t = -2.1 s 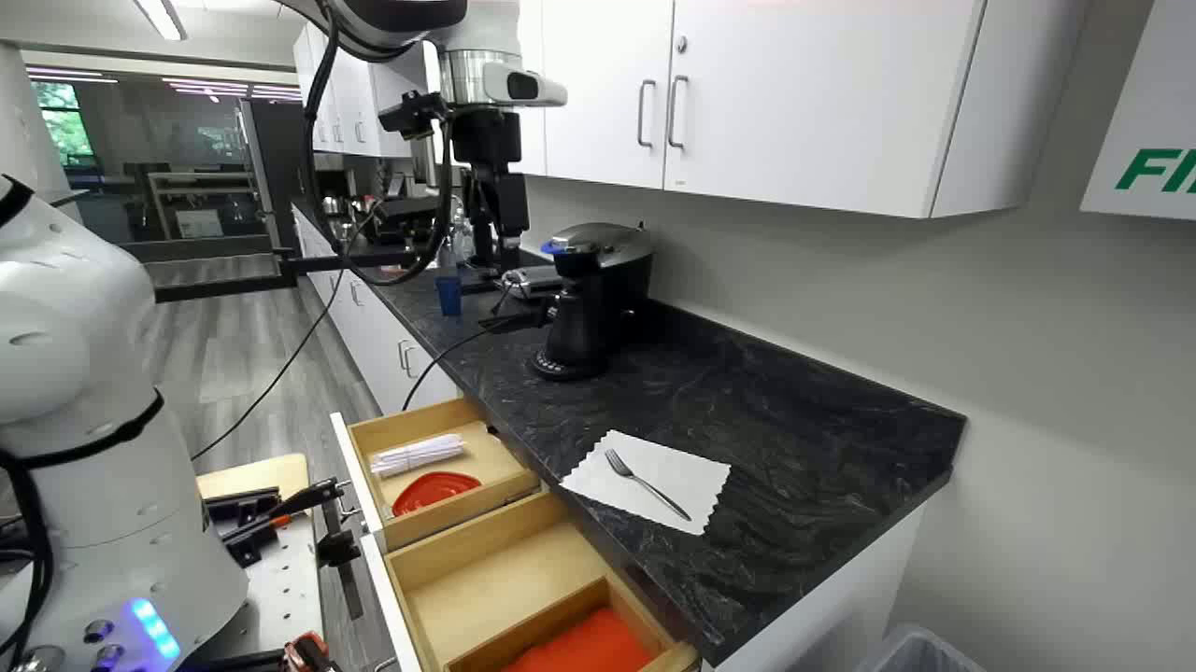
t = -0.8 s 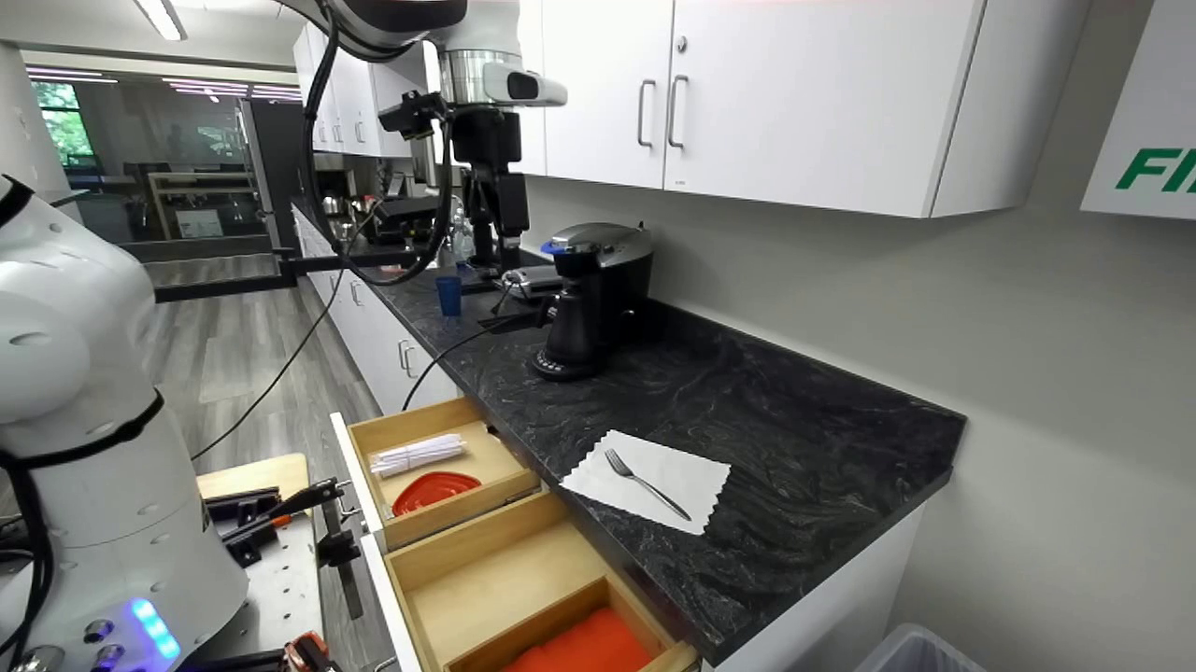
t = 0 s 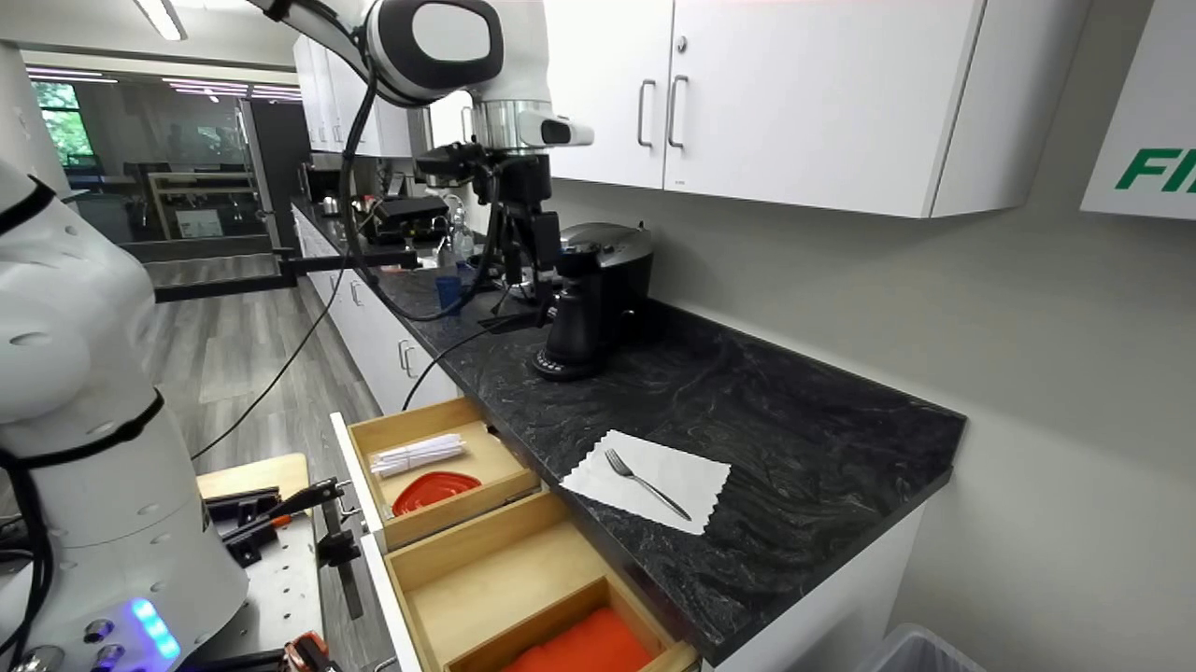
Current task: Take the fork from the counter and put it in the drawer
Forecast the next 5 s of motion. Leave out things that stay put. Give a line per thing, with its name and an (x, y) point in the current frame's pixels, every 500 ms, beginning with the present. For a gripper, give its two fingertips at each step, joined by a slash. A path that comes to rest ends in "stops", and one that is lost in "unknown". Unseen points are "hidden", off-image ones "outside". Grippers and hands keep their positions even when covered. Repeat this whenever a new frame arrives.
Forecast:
gripper: (546, 298)/(518, 285) (592, 318)/(555, 304) (593, 278)/(533, 264) (463, 231)/(367, 201) (437, 206)/(333, 174) (470, 271)/(378, 240) (507, 347)/(439, 335) (522, 360)/(463, 356) (527, 364)/(471, 359) (561, 350)/(509, 363) (609, 381)/(569, 407)

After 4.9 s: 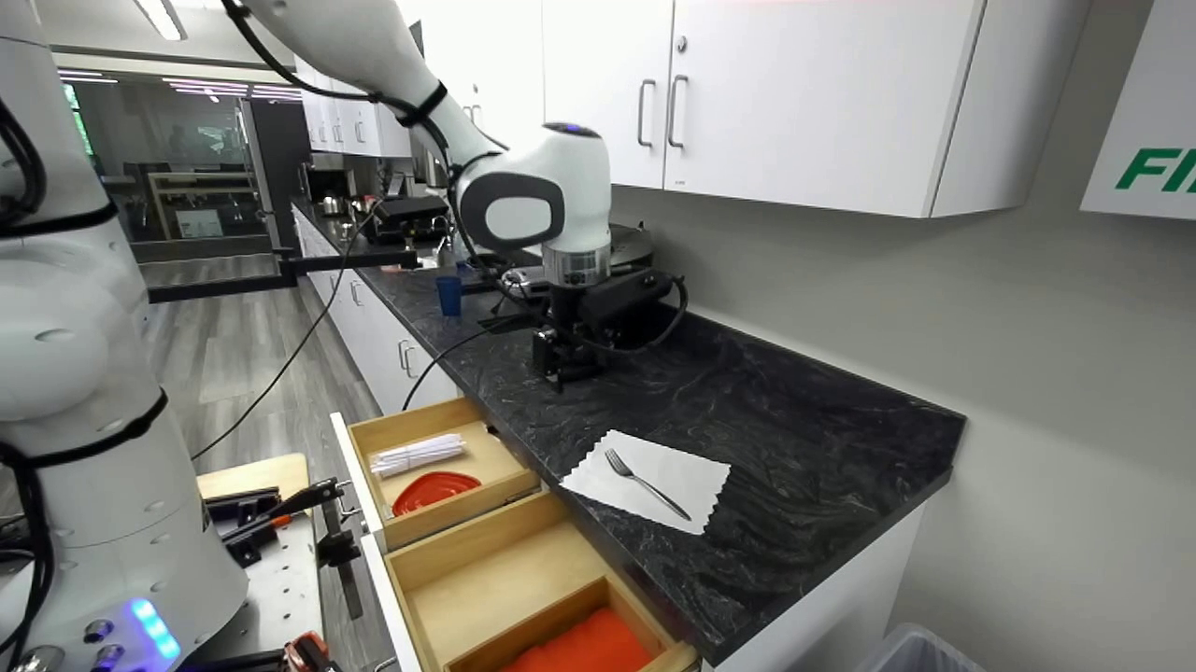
gripper: (602, 365)/(559, 389) (635, 422)/(599, 448) (685, 428)/(644, 453) (669, 437)/(626, 456) (660, 461)/(616, 478) (659, 457)/(618, 477) (662, 454)/(621, 475) (662, 460)/(621, 481) (665, 475)/(626, 495) (672, 475)/(633, 493) (672, 481)/(644, 491)

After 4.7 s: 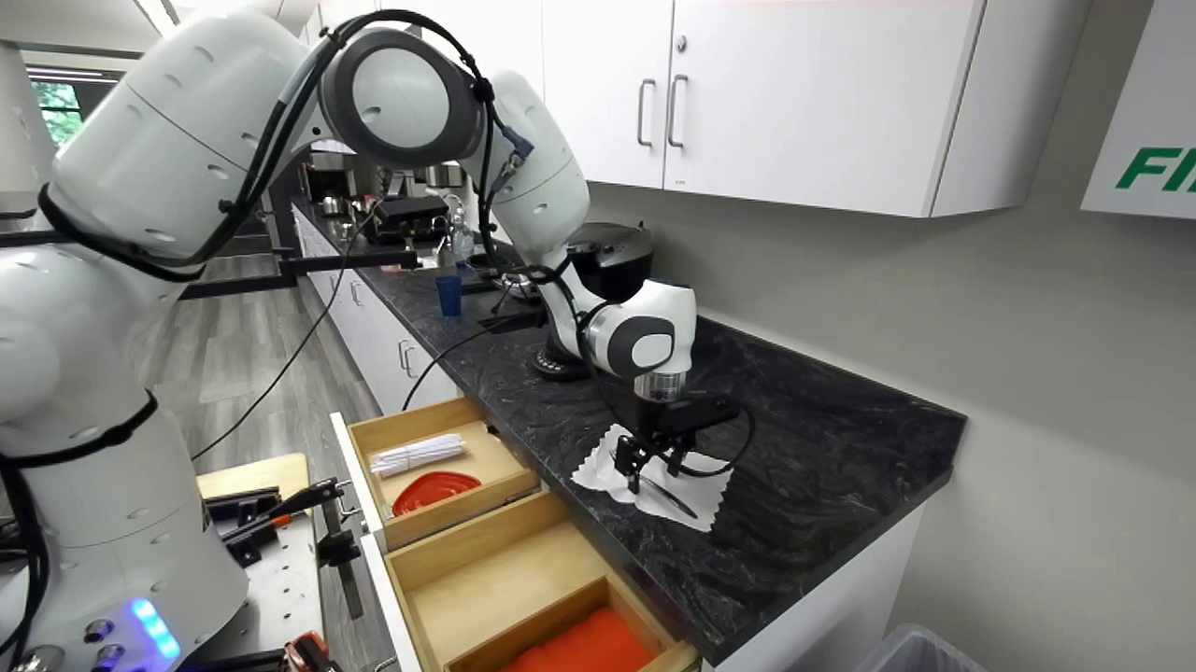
gripper: (673, 478)/(636, 493) (672, 482)/(649, 490) (676, 478)/(645, 489) (676, 478)/(645, 489) (686, 451)/(649, 466) (688, 449)/(651, 464) (687, 451)/(650, 465) (685, 454)/(648, 469) (687, 456)/(650, 471) (689, 462)/(653, 479) (676, 469)/(641, 486)

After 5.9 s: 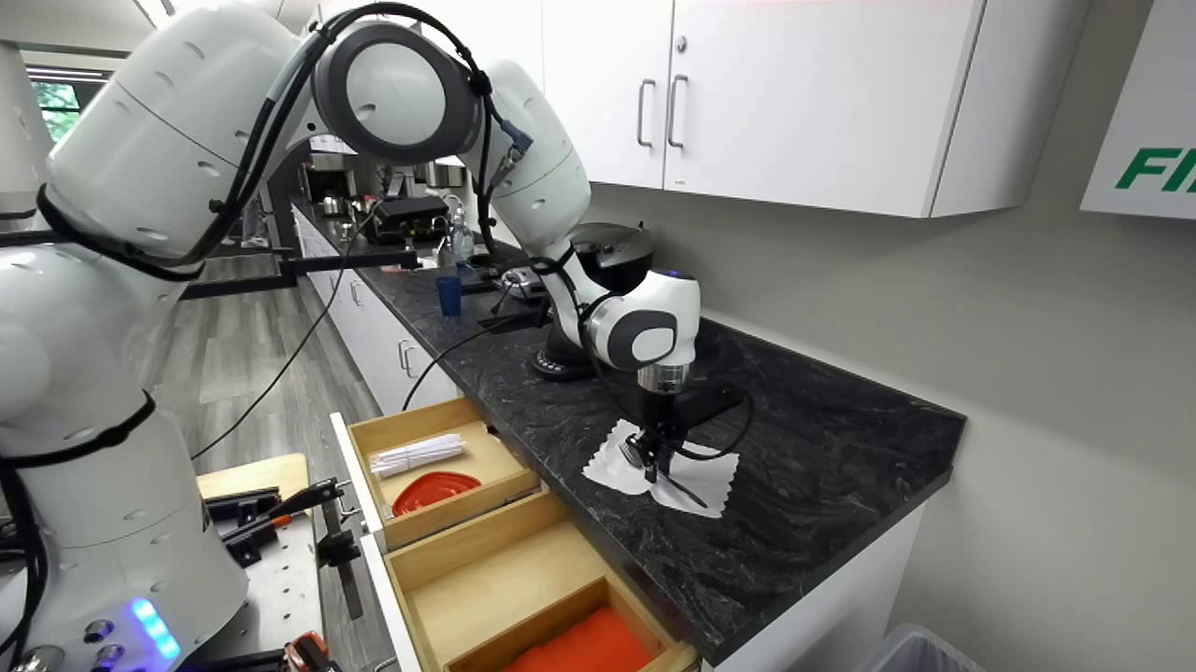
gripper: (664, 474)/(652, 481) (660, 476)/(657, 477) (662, 477)/(657, 479) (673, 473)/(651, 486) (671, 471)/(657, 478) (666, 471)/(665, 471) (672, 467)/(661, 473) (668, 470)/(663, 472) (668, 470)/(665, 472) (669, 470)/(667, 471) (684, 457)/(682, 458)

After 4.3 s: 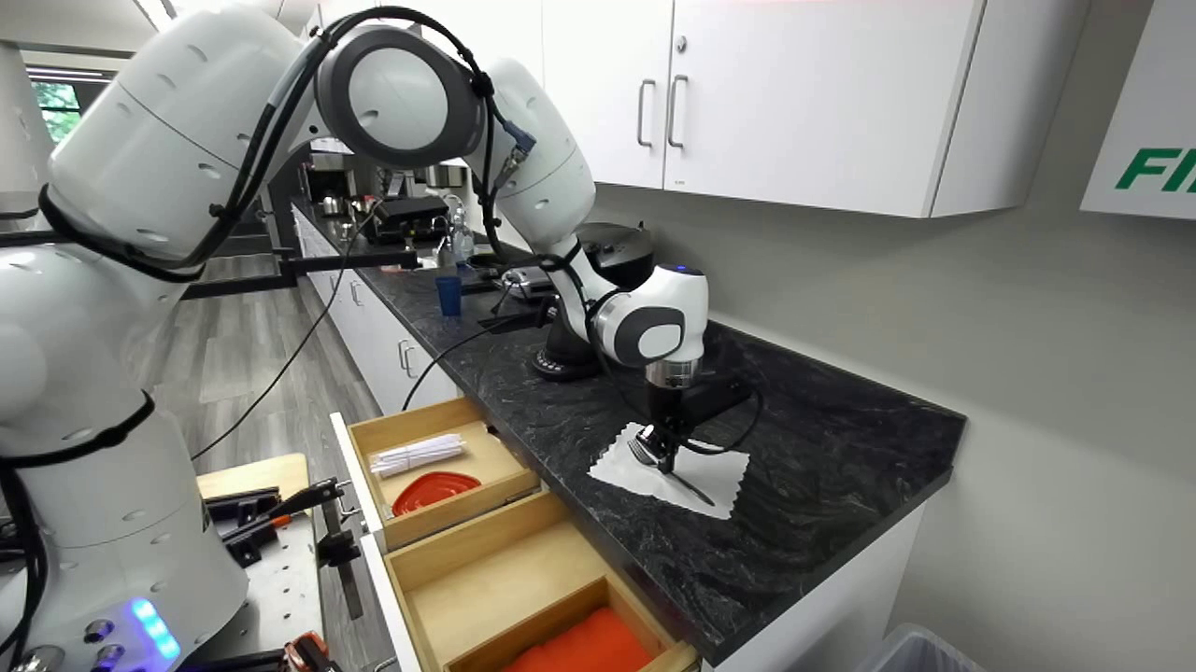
metal fork: (669, 472) (678, 465) (675, 462) (672, 458) (659, 457) (644, 457) (630, 457) (618, 485) (605, 513) (597, 538) (588, 562)
gripper: (668, 470)/(666, 471) (676, 463)/(674, 464) (697, 452)/(695, 454) (680, 453)/(677, 454) (641, 449)/(639, 449) (643, 443)/(640, 443) (635, 448)/(632, 449) (619, 480)/(616, 480) (614, 505)/(612, 504) (611, 535)/(608, 534) (592, 562)/(590, 561)

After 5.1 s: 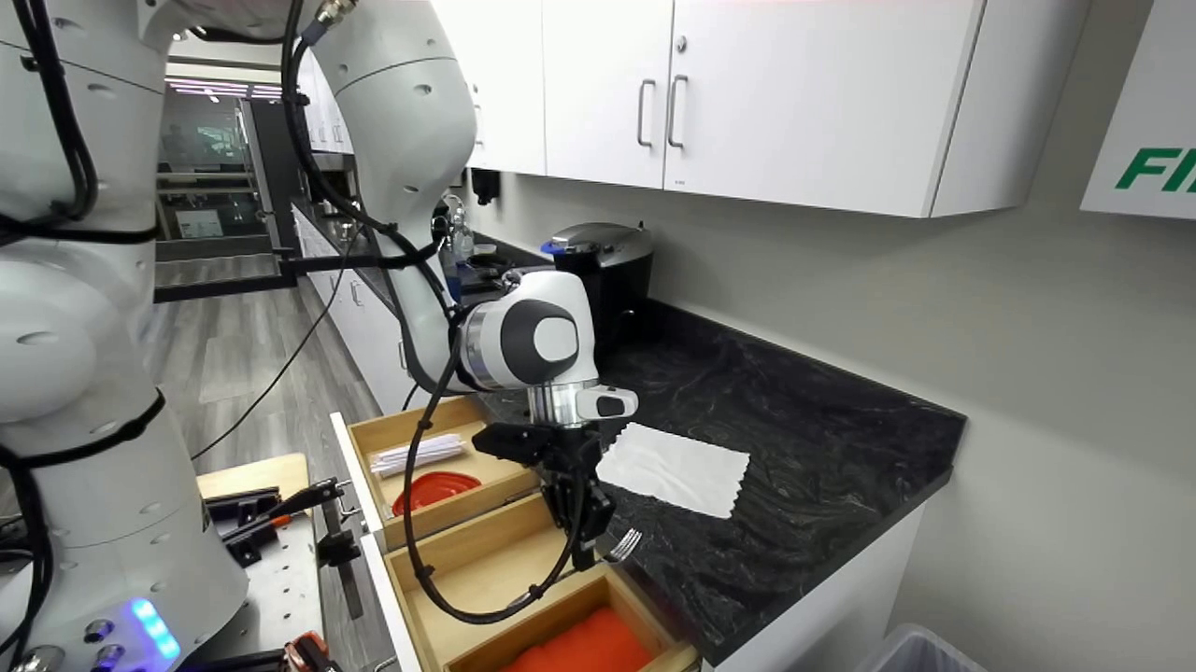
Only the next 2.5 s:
metal fork: (587, 566) (573, 597) (559, 629) (550, 650) stops
gripper: (587, 565)/(584, 564) (558, 572)/(555, 571) (556, 567)/(547, 561) (564, 557)/(536, 543) (568, 549)/(531, 532) (568, 549)/(531, 532)

